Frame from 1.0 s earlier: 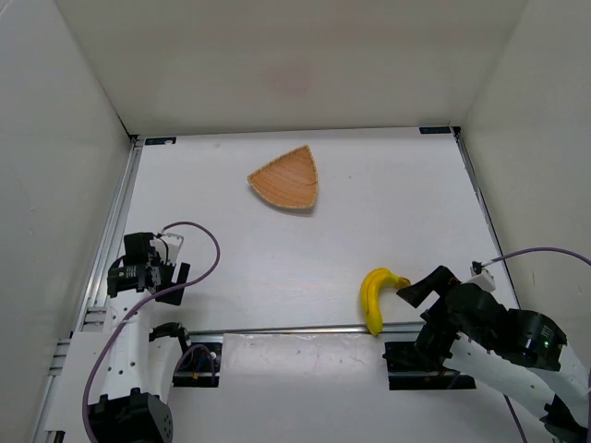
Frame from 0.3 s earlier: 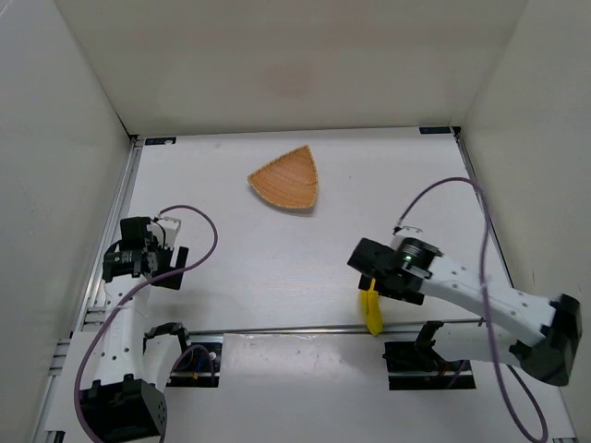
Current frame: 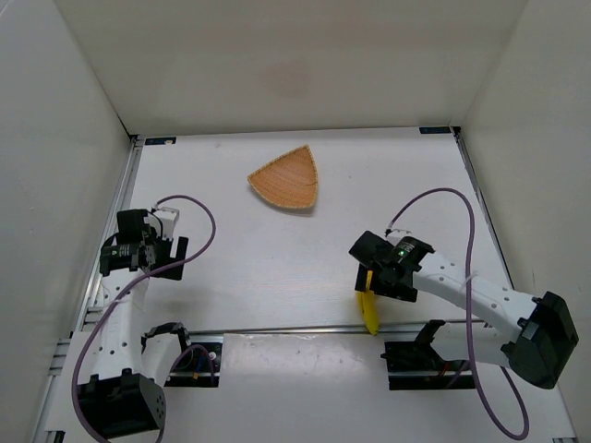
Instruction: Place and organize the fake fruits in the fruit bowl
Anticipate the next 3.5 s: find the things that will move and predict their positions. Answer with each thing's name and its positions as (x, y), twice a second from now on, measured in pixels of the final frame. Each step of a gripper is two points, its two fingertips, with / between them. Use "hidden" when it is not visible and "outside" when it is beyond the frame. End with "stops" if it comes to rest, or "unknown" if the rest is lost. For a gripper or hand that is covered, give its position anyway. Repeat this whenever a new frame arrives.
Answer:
yellow banana bunch: (373, 294) (366, 284) (308, 207) (284, 175) stops
robot's left gripper: (145, 264)/(179, 271) (146, 259)/(180, 263) (144, 259)/(178, 262) (146, 246)/(179, 249) (137, 237)/(173, 239) (119, 219)/(157, 217) (135, 281)/(168, 290) (139, 285)/(173, 294)
robot's right gripper: (366, 289)/(400, 296) (357, 293)/(368, 293) (292, 208)/(304, 207) (280, 173)/(289, 174) (265, 174)/(289, 179) (368, 215)/(403, 220) (384, 284)/(416, 298) (383, 291)/(414, 307)

